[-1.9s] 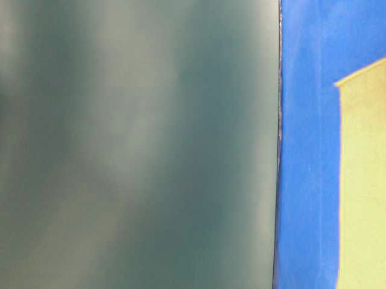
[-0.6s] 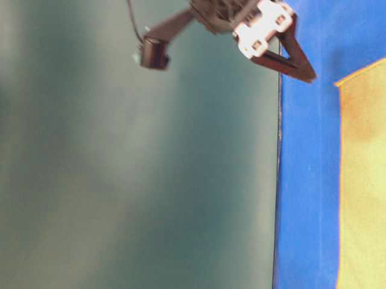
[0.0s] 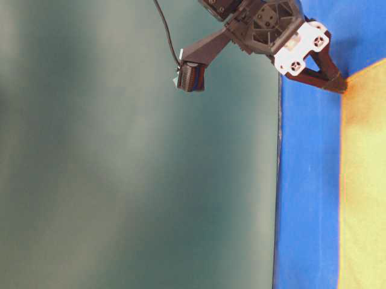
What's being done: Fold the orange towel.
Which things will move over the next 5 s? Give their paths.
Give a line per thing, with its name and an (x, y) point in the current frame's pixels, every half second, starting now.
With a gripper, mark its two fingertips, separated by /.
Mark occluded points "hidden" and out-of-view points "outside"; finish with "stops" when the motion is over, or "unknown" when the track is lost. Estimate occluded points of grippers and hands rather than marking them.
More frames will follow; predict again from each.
orange towel: (366, 181) (365, 180) (359, 180) (359, 180) (376, 172) hidden hidden hidden hidden hidden hidden
right gripper: (345, 92)/(346, 87) (339, 95)/(340, 90) (320, 98)/(321, 94) (333, 98)/(335, 94) (382, 82)/(384, 78) outside outside outside (385, 69)/(385, 66) (385, 81)/(385, 77) (385, 80)/(385, 76)

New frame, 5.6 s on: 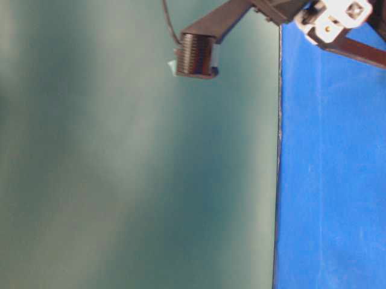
orange towel: hidden hidden (318, 153) (311, 152) (297, 127) (316, 74) (335, 29) (340, 49) (343, 81) (345, 100) (349, 102)
right gripper: (385, 78)/(385, 75) (308, 70)/(310, 65) (244, 68)/(248, 62) (222, 89)/(226, 84) (210, 117)/(213, 113) (214, 98)/(216, 95) (233, 59)/(235, 56) (249, 81)/(251, 77) (263, 114)/(265, 111) (274, 131)/(271, 134) (249, 103)/(248, 102)
left gripper: outside outside outside outside (253, 131)/(263, 138) (255, 48)/(267, 54) (259, 5)/(271, 6) (307, 54)/(314, 60) (363, 118)/(365, 130) (385, 139)/(385, 159) (338, 164)/(342, 181)

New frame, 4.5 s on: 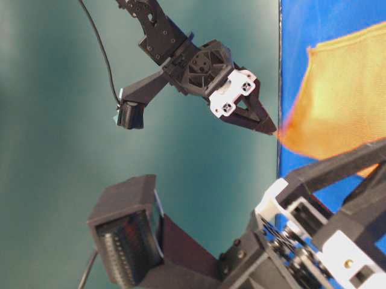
orange towel: (345, 100) (349, 102) (349, 103) (349, 104) (349, 104) (349, 104) (349, 104) (350, 108) (344, 112) (334, 113) (337, 113)
right gripper: (274, 131)/(271, 134) (250, 105)/(249, 105) (211, 40)/(215, 36) (202, 15)/(209, 10) (221, 33)/(226, 29) (296, 60)/(300, 56) (316, 64)/(319, 60) (315, 74)/(317, 69) (300, 81)/(303, 77) (282, 81)/(285, 77) (297, 71)/(300, 67)
left gripper: (385, 140)/(385, 160) (343, 160)/(346, 178) (237, 240)/(249, 253) (198, 271)/(213, 282) (207, 220)/(218, 226) (269, 143)/(275, 146) (302, 143)/(308, 146) (311, 149)/(315, 151) (294, 154)/(298, 156) (270, 156)/(275, 159) (279, 165)/(285, 169)

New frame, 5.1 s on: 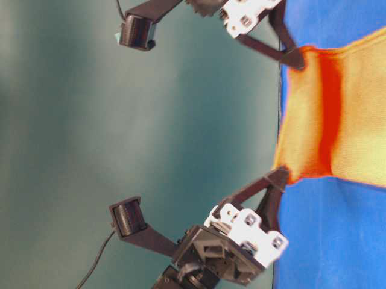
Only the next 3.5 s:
orange towel: (338, 113) (361, 110) stops
right gripper: (300, 69)/(303, 65) (352, 48)/(356, 43) (365, 41)/(369, 35) (377, 34)/(383, 27) outside outside outside outside
left gripper: (282, 167)/(288, 171) (366, 182)/(374, 187) (358, 188)/(378, 197) (350, 194)/(382, 206) outside outside outside outside

